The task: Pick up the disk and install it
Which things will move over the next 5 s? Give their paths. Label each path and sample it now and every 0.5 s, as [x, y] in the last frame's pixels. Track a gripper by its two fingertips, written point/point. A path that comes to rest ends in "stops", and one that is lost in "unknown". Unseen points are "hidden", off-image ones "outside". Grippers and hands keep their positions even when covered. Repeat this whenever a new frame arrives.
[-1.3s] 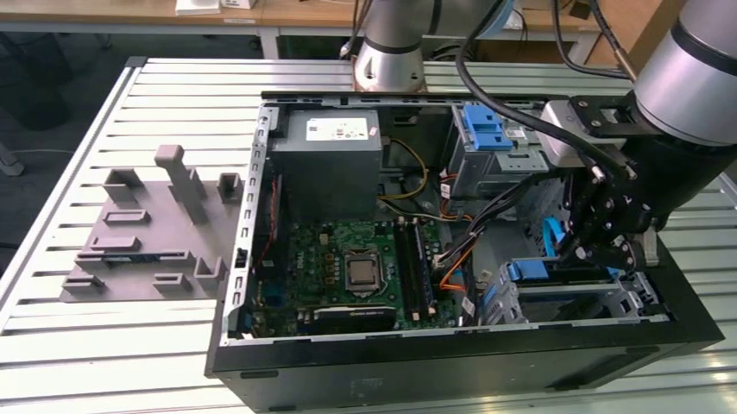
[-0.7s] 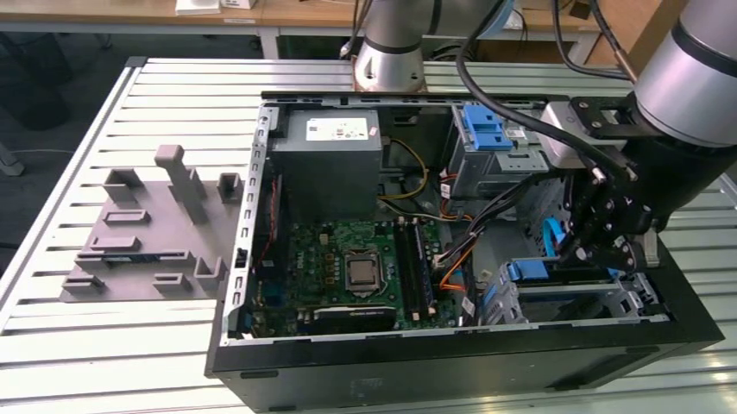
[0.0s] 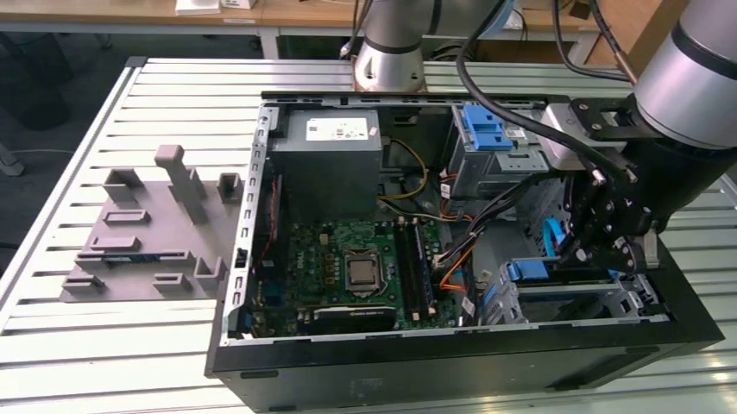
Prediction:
robot gripper: [556, 267]/[561, 273] [556, 267]/[561, 273] [556, 267]/[561, 274] [556, 267]/[561, 274] [555, 256]/[567, 278] [555, 249]/[570, 279] [557, 244]/[572, 278] [559, 241]/[576, 274] [561, 238]/[579, 270] [563, 236]/[582, 266] [564, 233]/[585, 262]

